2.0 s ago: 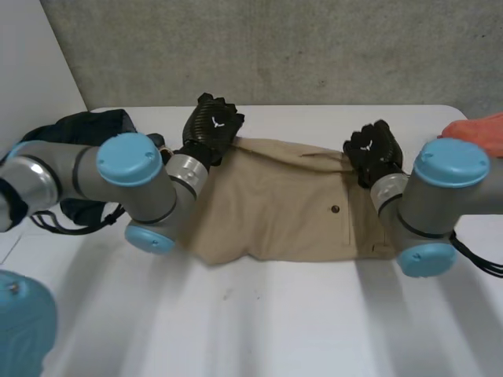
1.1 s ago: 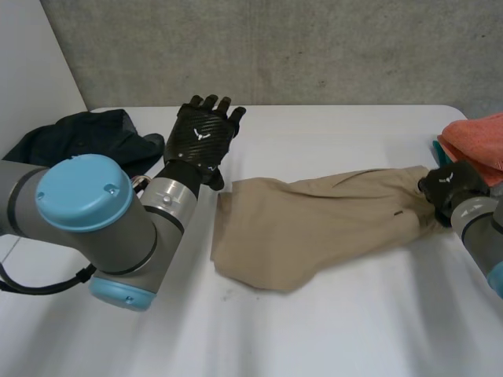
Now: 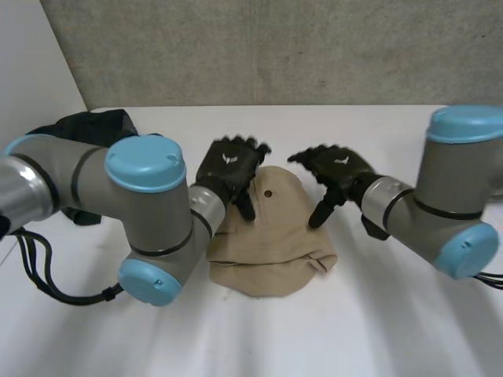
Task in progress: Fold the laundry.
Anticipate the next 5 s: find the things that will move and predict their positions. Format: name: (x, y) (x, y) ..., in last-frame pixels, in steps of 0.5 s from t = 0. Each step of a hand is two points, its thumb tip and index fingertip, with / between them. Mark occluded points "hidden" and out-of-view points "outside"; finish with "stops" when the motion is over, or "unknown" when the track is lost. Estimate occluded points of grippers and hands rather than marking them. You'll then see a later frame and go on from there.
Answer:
tan shorts: (269, 234) (266, 232) (263, 229) (274, 198) (357, 106) (496, 110) (493, 126) (490, 132) stops
dark navy shorts: (88, 159) (88, 159) (88, 159) (88, 159) (88, 159) (88, 159) (88, 159) (88, 159) (88, 159) (89, 160) (110, 160)
left robot hand: (250, 218)/(269, 150) (260, 222)/(298, 147) (269, 227)/(328, 143) (274, 225)/(343, 136) (268, 211)/(333, 113) (274, 214)/(340, 113) (283, 218)/(351, 111) (231, 155)/(271, 57) (80, 145)/(90, 114) (89, 163)/(98, 140) (130, 159)/(143, 136)
right robot hand: (314, 224)/(289, 159) (304, 235)/(279, 172) (294, 246)/(269, 185) (298, 213)/(278, 163) (347, 93)/(338, 63) outside outside outside (418, 238)/(382, 168) (416, 252)/(382, 183) (417, 251)/(383, 181)

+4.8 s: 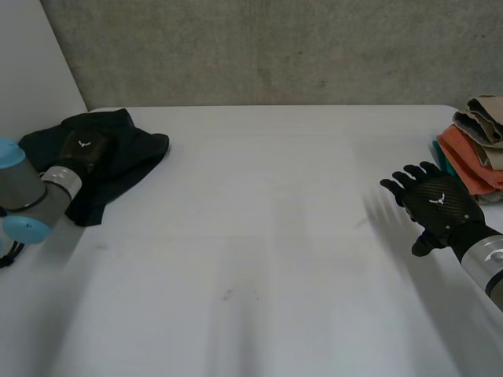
dark navy shorts: (93, 160) (135, 160) (185, 192) (237, 231) (278, 242) (274, 137) (268, 120) (263, 232) (261, 256) (257, 256) (253, 254)
left robot hand: (102, 167)/(113, 145) (171, 149)/(187, 121) (189, 169)/(210, 133) (195, 198)/(222, 155) (196, 206)/(224, 159) (176, 127)/(191, 95) (168, 148)/(178, 121) (176, 306)/(193, 271) (188, 234)/(207, 196) (173, 218)/(187, 191) (156, 212)/(166, 186)
right robot hand: (416, 251)/(382, 182) (418, 249)/(384, 180) (389, 243)/(357, 180) (352, 235)/(324, 179) (325, 213)/(301, 165) (338, 129)/(322, 92) (336, 140)/(324, 112) (343, 278)/(330, 256) (353, 298)/(340, 276) (348, 291)/(336, 267) (342, 299)/(326, 271)

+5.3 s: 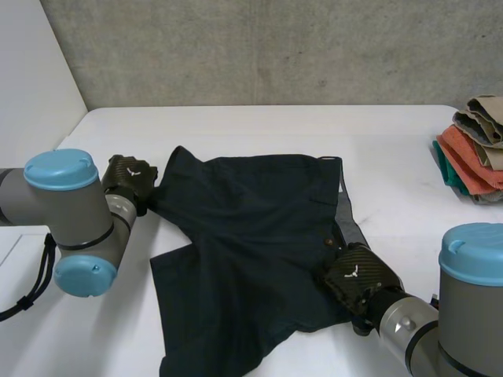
dark navy shorts: (251, 253) (253, 253) (254, 253) (253, 253) (253, 253) (254, 252) (265, 247) (276, 243) (283, 212) (283, 212) (309, 231)
left robot hand: (147, 207)/(156, 179) (149, 201)/(158, 170) (146, 219)/(160, 157) (187, 329)/(204, 270) (205, 363)/(221, 319) (209, 358)/(223, 326) (196, 312)/(213, 275) (190, 233)/(203, 196) (205, 169)/(217, 108) (202, 182)/(209, 120) (185, 179)/(196, 97)
right robot hand: (338, 306)/(319, 275) (363, 287)/(344, 256) (362, 271)/(338, 241) (390, 297)/(356, 247) (388, 293)/(361, 249) (379, 275)/(362, 245) (393, 254)/(376, 228) (380, 225)/(364, 199) (364, 176)/(348, 131) (372, 227)/(359, 203) (358, 215)/(340, 188)

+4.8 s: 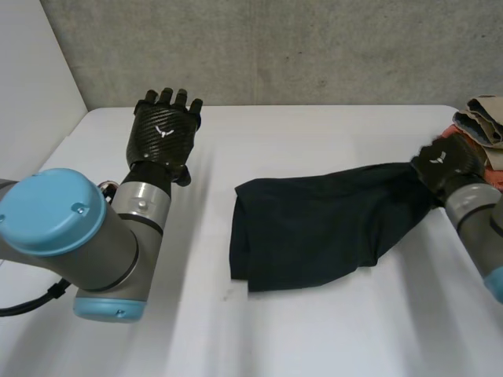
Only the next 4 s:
dark navy shorts: (324, 225) (281, 242) (283, 243) (282, 243) (279, 242) (275, 238) (278, 199) (356, 131) (487, 96)
left robot hand: (186, 182)/(198, 101) (184, 174)/(192, 90) (267, 204)/(287, 131) (250, 240)/(267, 171) (269, 224)/(322, 136) (274, 221)/(336, 129) (273, 218)/(334, 125) (272, 213)/(335, 115) (275, 212)/(339, 110)
right robot hand: (429, 192)/(413, 165) (232, 258)/(210, 229) (335, 218)/(310, 148) (346, 227)/(312, 165) (320, 280)/(288, 215) (299, 271)/(273, 210) (300, 211)/(282, 164) (314, 161)/(302, 126) outside

